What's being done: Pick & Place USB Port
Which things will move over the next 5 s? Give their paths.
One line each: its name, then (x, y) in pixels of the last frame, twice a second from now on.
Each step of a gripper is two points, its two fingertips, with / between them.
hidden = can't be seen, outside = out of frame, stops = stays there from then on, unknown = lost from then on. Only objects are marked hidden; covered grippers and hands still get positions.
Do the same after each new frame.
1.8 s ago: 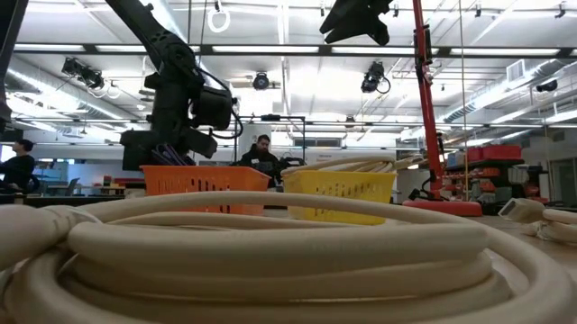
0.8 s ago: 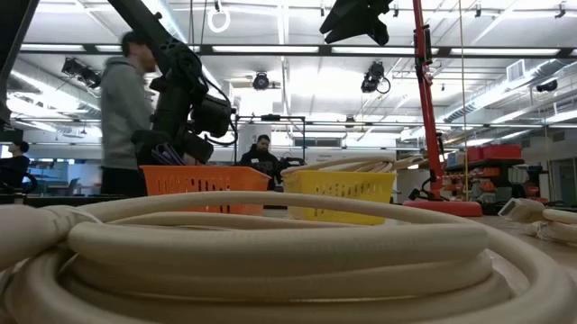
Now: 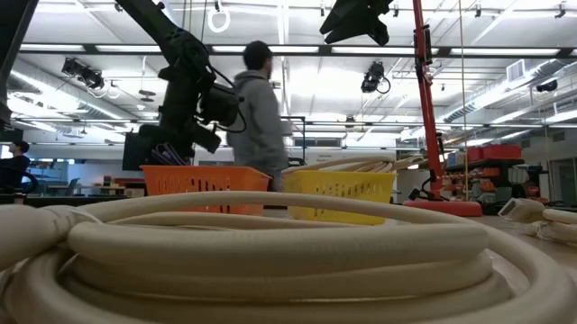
beige coiled cable: hidden hidden hidden hidden (168, 175) (225, 91) (286, 67) (332, 92) (349, 123) (345, 140) (341, 141)
robot's left gripper: (163, 189)/(158, 188) (170, 192)/(167, 191) (160, 215)/(156, 213) (161, 211)/(160, 210) (155, 174)/(154, 173) (222, 83)/(222, 81) (286, 60)/(287, 56) (356, 66)/(357, 61) (361, 116)/(362, 111) (356, 135)/(358, 129) (354, 132)/(358, 123)
robot's right gripper: (320, 33)/(325, 41) (320, 33)/(325, 41) (320, 33)/(325, 41) (320, 33)/(325, 42) (321, 37)/(326, 44) (324, 48)/(329, 54) (327, 43)/(332, 49) (332, 47)/(337, 52) stops

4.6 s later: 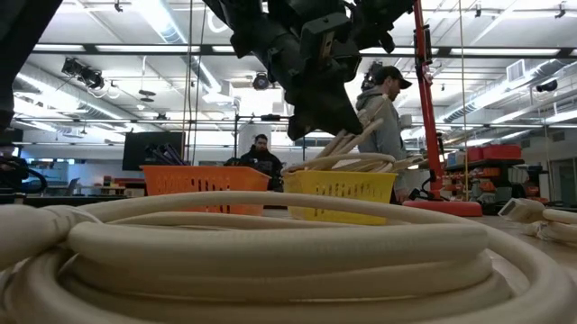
robot's left gripper: (354, 136)/(357, 130) (354, 132)/(358, 124) (350, 135)/(356, 121) (345, 120)/(351, 99) (284, 91)/(289, 76) (247, 60)/(248, 45) (213, 4)/outside outside stops
robot's right gripper: (333, 48)/(338, 53) (334, 48)/(338, 54) (336, 51)/(340, 57) (338, 53)/(342, 58) (349, 36)/(351, 45) (413, 59)/(414, 72) (489, 70)/(489, 93) (482, 87)/(483, 112) outside outside outside

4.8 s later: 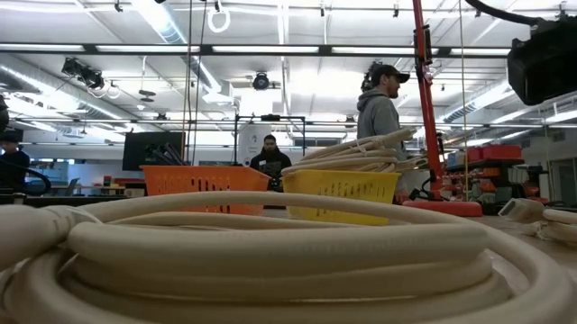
beige coiled cable: (552, 223) (552, 223) (553, 223) (555, 225) (519, 160) (474, 79) (373, 56) (350, 96) (348, 106) (341, 116) (330, 135)
robot's right gripper: outside outside outside outside outside (475, 62)/(475, 62) (356, 32)/(356, 32) (338, 86)/(338, 86) (337, 93)/(337, 93) (330, 117)/(330, 117) (331, 112)/(333, 116)

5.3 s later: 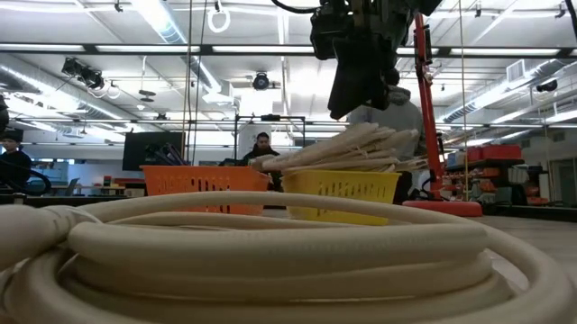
green coiled cable: hidden hidden hidden hidden hidden hidden hidden hidden hidden (125, 115) (160, 131)
robot's left gripper: outside outside outside (102, 63)/(98, 46) outside (7, 184)/outside (1, 221)/outside (16, 230)/(10, 230) (53, 172)/(52, 172) (126, 108)/(126, 108) (161, 128)/(161, 128)
robot's right gripper: (330, 111)/(333, 118) (327, 89)/(329, 100) (341, 39)/(342, 55) (337, 8)/(338, 22) outside/(341, 9) outside outside outside outside outside outside

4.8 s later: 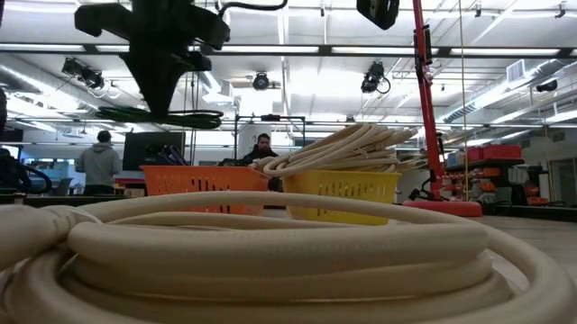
green coiled cable: (160, 118) (160, 149) (189, 125) (185, 123) (178, 121) (188, 122) (185, 140) (185, 169) stops
robot's left gripper: (158, 116)/(158, 116) (156, 145)/(156, 145) (186, 123)/(185, 123) (176, 119)/(176, 119) (170, 116)/(170, 116) (184, 121)/(180, 119) (182, 120)/(178, 118) (192, 124)/(179, 118) (165, 105)/(152, 90) (59, 114)/(31, 98) outside
robot's right gripper: outside outside outside/(323, 10) (325, 4)/(326, 15) (326, 6)/(327, 16) (326, 6)/(327, 16) (325, 6)/(326, 16) (325, 6)/(326, 16) (329, 10)/(330, 20) (352, 25)/(351, 34) (352, 19)/(352, 29)

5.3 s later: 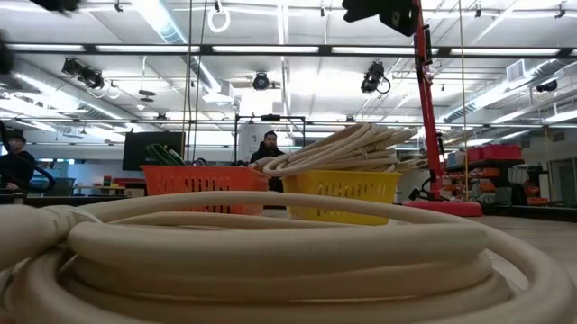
red coiled cable: hidden hidden hidden hidden hidden (29, 193) (85, 48) (171, 34) (205, 71) (217, 103) (225, 122)
robot's left gripper: outside outside outside outside outside outside (97, 51)/(98, 48) (173, 36)/(174, 34) (209, 71)/(210, 70) (218, 113)/(220, 112) (229, 135)/(231, 134)
robot's right gripper: (344, 9)/(346, 20) outside/(333, 3) outside/(344, 5) outside outside outside outside outside outside stops

